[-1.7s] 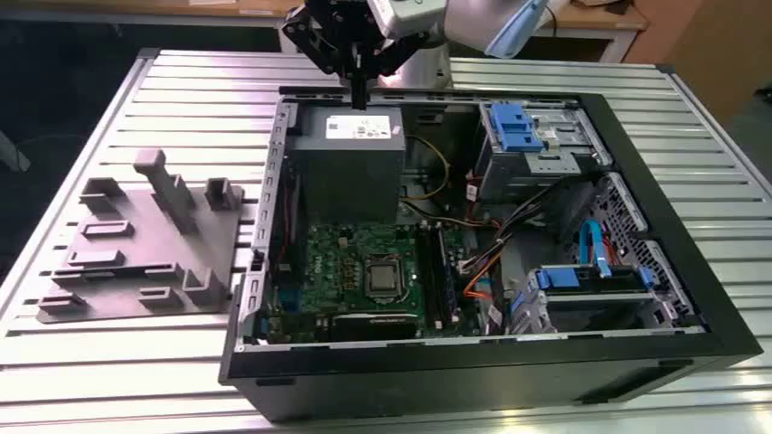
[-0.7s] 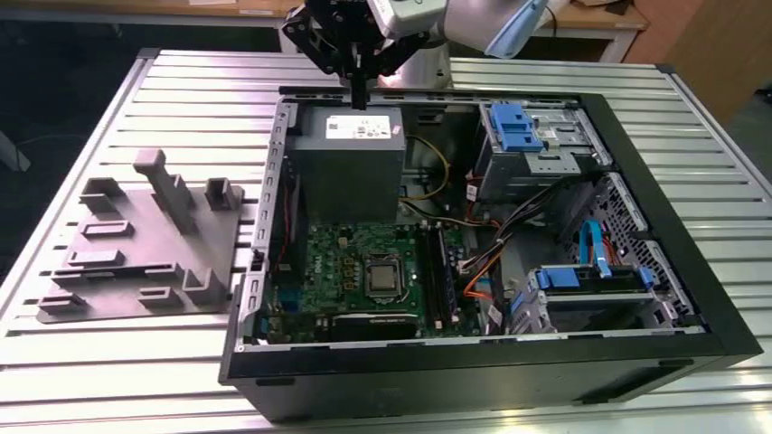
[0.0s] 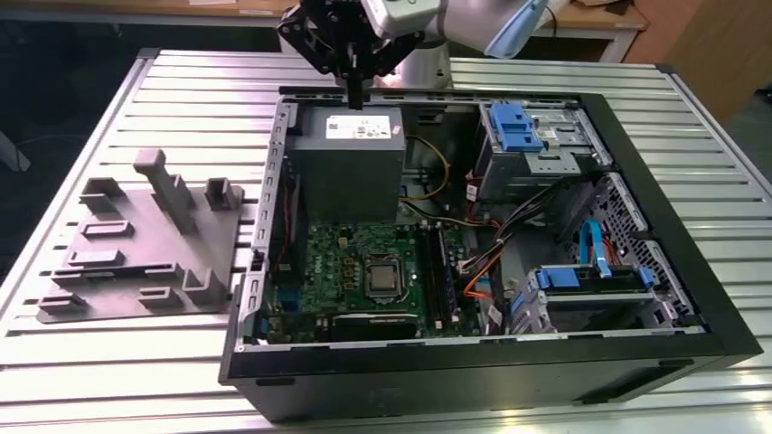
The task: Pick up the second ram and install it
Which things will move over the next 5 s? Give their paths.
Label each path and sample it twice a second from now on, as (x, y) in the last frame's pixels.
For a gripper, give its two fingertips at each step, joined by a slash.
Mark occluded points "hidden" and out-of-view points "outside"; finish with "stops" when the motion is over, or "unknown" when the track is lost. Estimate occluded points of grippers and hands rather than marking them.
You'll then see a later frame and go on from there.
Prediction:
gripper: (357, 111)/(357, 111) (348, 111)/(348, 111) (335, 111)/(335, 111) (322, 112)/(322, 112) (308, 112)/(308, 112) (290, 113)/(290, 113) (274, 114)/(274, 114) (261, 117)/(261, 117) (243, 120)/(243, 120) (229, 124)/(229, 124) (216, 129)/(215, 129)

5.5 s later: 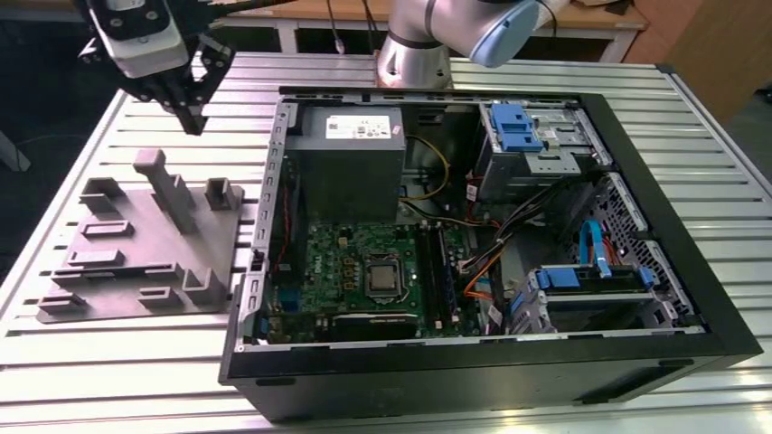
gripper: (200, 137)/(200, 137) (190, 147)/(189, 147) (179, 156)/(179, 156) (166, 164)/(165, 164) (153, 171)/(153, 171) (142, 179)/(142, 179) (131, 186)/(130, 186) (119, 193)/(119, 193) (111, 199)/(110, 199) (107, 205)/(106, 205) (106, 211)/(106, 211)

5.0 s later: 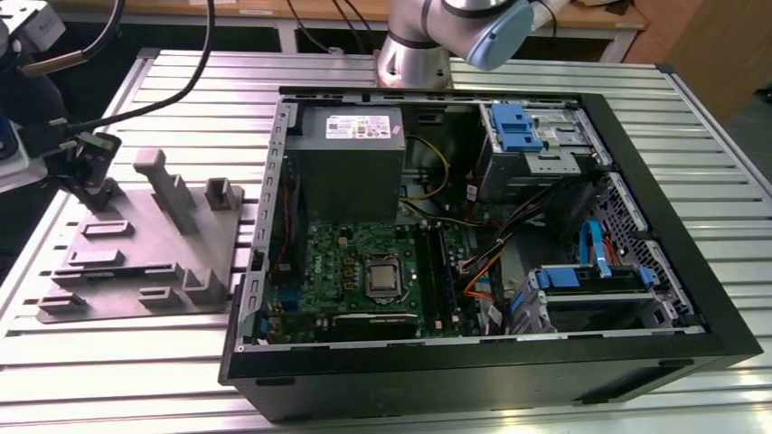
gripper: (106, 211)/(106, 211) (106, 217)/(106, 217) (104, 224)/(104, 224) (103, 232)/(103, 232) stops

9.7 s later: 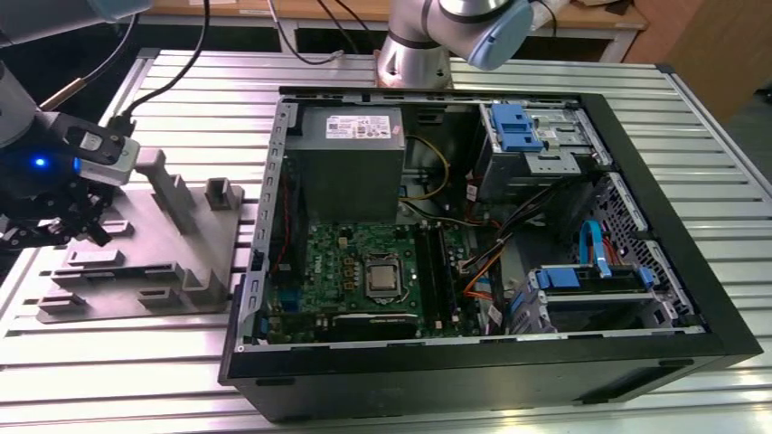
gripper: (106, 246)/(106, 246) (107, 248)/(107, 248) (108, 250)/(108, 250) (109, 252)/(109, 252) (110, 255)/(110, 255) (111, 257)/(111, 257) (112, 259)/(112, 259) (113, 260)/(113, 260) stops

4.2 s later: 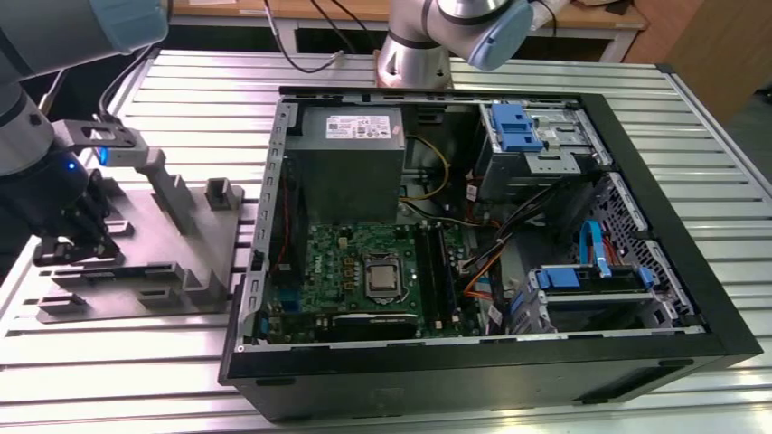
gripper: (114, 260)/(114, 260) (113, 263)/(113, 263) (112, 267)/(112, 267) (111, 269)/(111, 269) (110, 272)/(110, 272) (110, 272)/(110, 272) (110, 272)/(110, 273) (113, 265)/(108, 280) stops

